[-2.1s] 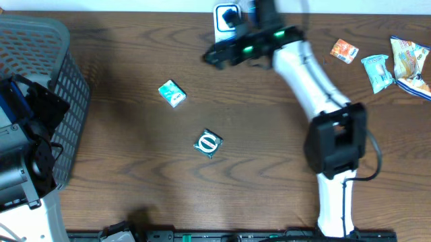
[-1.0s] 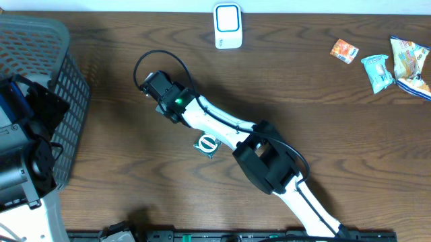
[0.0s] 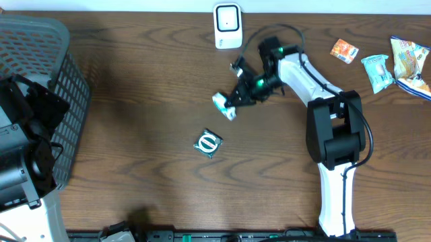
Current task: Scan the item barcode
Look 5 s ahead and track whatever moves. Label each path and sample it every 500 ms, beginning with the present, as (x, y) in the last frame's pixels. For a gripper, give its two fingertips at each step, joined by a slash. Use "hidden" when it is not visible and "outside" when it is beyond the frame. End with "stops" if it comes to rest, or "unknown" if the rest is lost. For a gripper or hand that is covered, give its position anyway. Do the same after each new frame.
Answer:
small teal tissue pack: (224, 106) (242, 108) (242, 110) (238, 103) (236, 67) (242, 50) hidden hidden hidden hidden hidden
robot's right gripper: (225, 103)/(225, 103) (267, 102)/(270, 103) (239, 102)/(258, 100) (245, 110)/(245, 110) (239, 65)/(239, 65) (245, 52)/(245, 52) (243, 61)/(243, 61) (254, 18)/(254, 18) (238, 14)/(238, 14) (257, 15)/(257, 15) (354, 54)/(387, 46)

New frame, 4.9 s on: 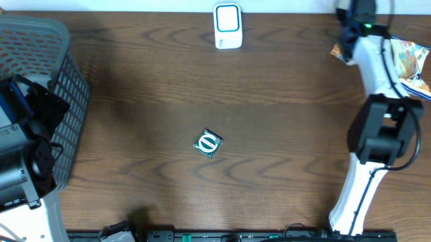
dark green packet with round white label: (208, 143) (208, 143) (208, 143) (208, 143) (208, 143) (212, 118) (215, 107) (215, 106) hidden (230, 110) (232, 109)
robot's right gripper: (349, 44)/(365, 37) (295, 53)/(316, 54) (224, 113)/(246, 108) (198, 154)/(222, 134) (201, 157)/(201, 157) (219, 142)/(219, 142) (211, 89)/(235, 83) (188, 98)/(201, 92) (198, 98)/(198, 98) (228, 123)/(228, 123) (224, 90)/(248, 81)

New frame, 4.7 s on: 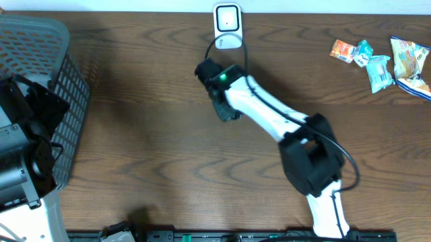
dark green packet with round white label: (230, 110) (232, 108) (234, 107) (236, 106) (236, 105) (236, 104) (233, 101) (219, 78) (211, 64) (211, 66) hidden
robot's right gripper: (237, 107)/(237, 107) (225, 99)/(250, 81) (234, 106)/(254, 87) (239, 111)/(257, 89) (234, 112)/(250, 90) (235, 111)/(245, 96) (233, 113)/(241, 104) (206, 86)/(210, 79) (212, 69)/(210, 67) (212, 69)/(211, 67) (238, 39)/(251, 30)

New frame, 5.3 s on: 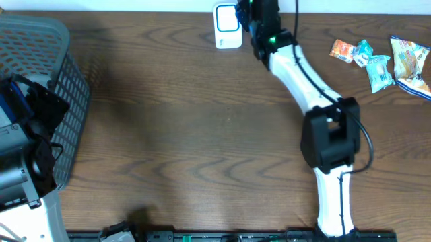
robot's right gripper: outside (236, 17)/(245, 6) (239, 15)/(248, 4) (340, 34)/(357, 24) (354, 55)/(388, 51) (306, 46)/(345, 37) (287, 87)/(324, 77) (284, 126)/(317, 124) (284, 124)/(318, 122) (281, 136)/(312, 128) (286, 142)/(319, 132)

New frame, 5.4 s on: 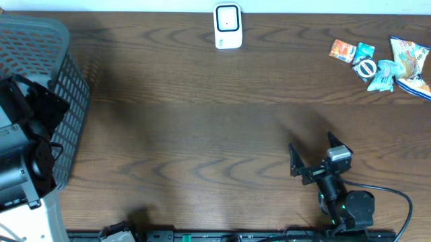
robot's left gripper: (15, 132)/(44, 96) (15, 132)/(44, 96) (15, 132)/(44, 96) (15, 132)/(44, 96) (15, 132)/(44, 96) (15, 132)/(44, 96) (48, 138)/(80, 111) (92, 122)/(130, 117) (96, 133)/(133, 130) (98, 129)/(136, 129) (109, 129)/(146, 131)
robot's right gripper: (292, 144)/(326, 133) (304, 139)/(340, 135) (309, 138)/(346, 135) stops

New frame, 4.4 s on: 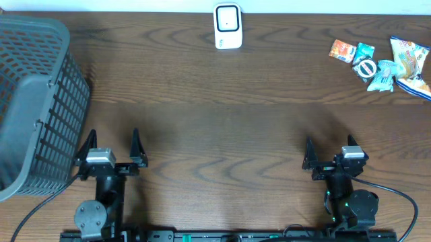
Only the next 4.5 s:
robot's left gripper: (95, 130)/(134, 129) (106, 128)/(143, 130) (114, 137)/(148, 137) (119, 137)/(153, 138) stops

